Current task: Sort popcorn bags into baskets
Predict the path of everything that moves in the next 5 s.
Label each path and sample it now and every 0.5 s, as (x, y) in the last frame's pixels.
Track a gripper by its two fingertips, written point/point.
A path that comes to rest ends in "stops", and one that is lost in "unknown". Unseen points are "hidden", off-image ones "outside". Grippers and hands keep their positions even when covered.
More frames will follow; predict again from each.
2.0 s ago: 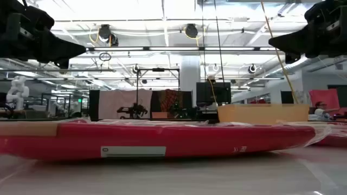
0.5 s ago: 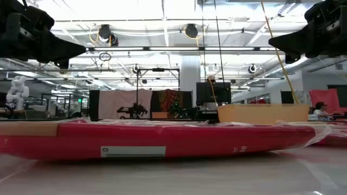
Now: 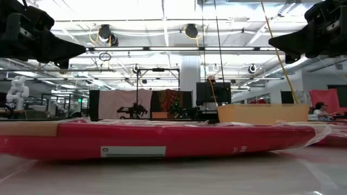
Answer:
robot's left gripper: (85, 51)/(84, 50) (85, 51)/(84, 50) (85, 51)/(84, 50) (85, 51)/(84, 50) (85, 51)/(84, 50) (85, 47)/(84, 46) (85, 47)/(84, 46) (86, 46)/(84, 45) (85, 47)/(84, 45) (88, 53)/(87, 51) (91, 65)/(90, 64)
robot's right gripper: (270, 45)/(270, 45) (270, 45)/(270, 45) (270, 45)/(270, 45) (270, 45)/(270, 45) (270, 45)/(270, 45) (270, 43)/(270, 43) outside outside (216, 64)/(216, 65) (206, 110)/(206, 108) (200, 129)/(200, 125)

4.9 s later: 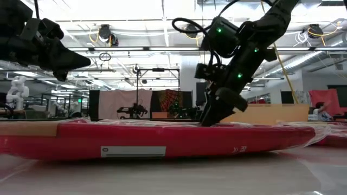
red popcorn bag: (178, 125) (173, 123) (162, 106) (167, 89) (191, 71) (191, 69) (178, 70) (181, 59) (183, 47) (190, 42) (218, 59)
robot's left gripper: (90, 64)/(90, 63) (96, 50)/(95, 49) (108, 56)/(108, 47) (139, 58)/(143, 48) (175, 39)/(174, 27) (190, 59)/(185, 46) (181, 54)/(181, 53) (169, 27)/(169, 26) (183, 26)/(184, 25) (183, 30)/(185, 26) (154, 44)/(161, 37)
robot's right gripper: (203, 128)/(201, 124) (197, 122)/(197, 122) (189, 84)/(189, 84) (178, 57)/(178, 57) (186, 30)/(186, 30) (187, 28)/(187, 28) (193, 33)/(193, 32) (207, 41)/(209, 44) (198, 29)/(198, 39) (198, 41)/(199, 42) (219, 48)/(219, 48)

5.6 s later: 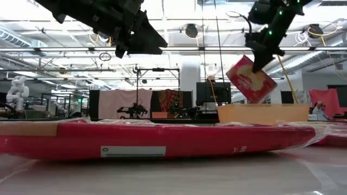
red popcorn bag: (251, 80) (261, 91) (267, 100) (266, 106) (264, 112) hidden hidden hidden (231, 98) (212, 66) (201, 58)
robot's left gripper: (163, 52)/(167, 46) (165, 48)/(170, 41) (165, 48)/(170, 42) (165, 48)/(170, 41) (163, 54)/(169, 50) (160, 64)/(166, 61) (159, 66)/(164, 65) (161, 66)/(166, 64) (165, 50)/(170, 47) (177, 43)/(187, 35) (191, 50)/(200, 45)
robot's right gripper: (256, 73)/(256, 73) (266, 86)/(266, 86) (269, 93)/(270, 93) (265, 92)/(270, 92) (239, 99)/(241, 99) (235, 112)/(234, 111) (235, 123)/(233, 122) (237, 124)/(237, 123) (228, 85)/(228, 85) (212, 41)/(212, 41) (202, 32)/(202, 32)

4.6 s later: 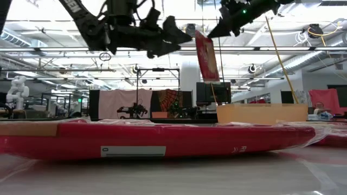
red popcorn bag: (207, 57) (200, 58) (201, 66) (200, 66) (210, 69) (233, 76) (257, 84) (268, 93) (269, 102) (266, 106) (263, 109)
robot's left gripper: (182, 47)/(193, 39) (193, 50)/(197, 47) (191, 57)/(191, 56) (194, 55)/(194, 55) (194, 56)/(194, 56) (186, 79)/(190, 73) (188, 85)/(191, 79) (191, 82)/(194, 76) stops
robot's right gripper: (209, 38)/(209, 38) (204, 33)/(204, 33) (218, 45)/(220, 47) (210, 55)/(212, 59) (211, 54)/(211, 54) (236, 60)/(236, 60) (264, 72)/(264, 72) (267, 84)/(267, 85) (268, 91)/(268, 91) (267, 95)/(271, 94) (245, 95)/(248, 95)

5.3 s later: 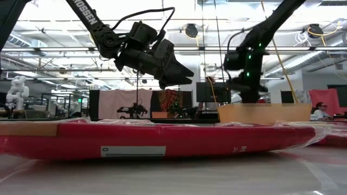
red popcorn bag: (124, 123) (124, 123) (124, 123) (124, 123) (124, 123) (124, 123) (124, 123) (124, 123) (123, 123) (119, 121) (138, 91)
robot's left gripper: (192, 81)/(193, 75) (191, 84)/(192, 77) (191, 84)/(192, 78) (191, 85)/(192, 78) (191, 85)/(192, 78) (176, 87)/(179, 83) (131, 107)/(136, 110) (139, 115)/(142, 126) (143, 125)/(144, 129) (138, 117)/(138, 117) (151, 66)/(151, 66)
robot's right gripper: (249, 113)/(250, 113) (269, 117)/(269, 117) (247, 117)/(247, 117) (256, 124)/(257, 124) (262, 120)/(263, 120) (225, 93)/(225, 93) (201, 81)/(201, 81) (200, 80)/(200, 80) (199, 79)/(199, 79) (197, 75)/(197, 75) (194, 69)/(195, 69)

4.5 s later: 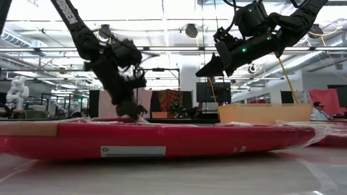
red popcorn bag: (119, 121) (138, 91) (150, 72) (153, 68) (154, 69) (180, 69) (215, 62) (228, 72) (235, 86) (242, 101) (241, 105)
robot's left gripper: (138, 117)/(138, 117) (151, 66)/(151, 66) (155, 39)/(155, 39) (156, 35)/(156, 35) (155, 36)/(155, 36) (149, 54)/(150, 51) (150, 61)/(151, 58) (153, 56)/(153, 53) stops
robot's right gripper: (197, 75)/(197, 75) (194, 69)/(195, 69) (174, 72)/(177, 76) (165, 71)/(168, 76) (165, 66)/(165, 67) (188, 69)/(188, 70) (223, 51)/(223, 52) (241, 71)/(241, 71) (243, 89)/(243, 89) (245, 97)/(246, 98) (244, 101)/(246, 103)

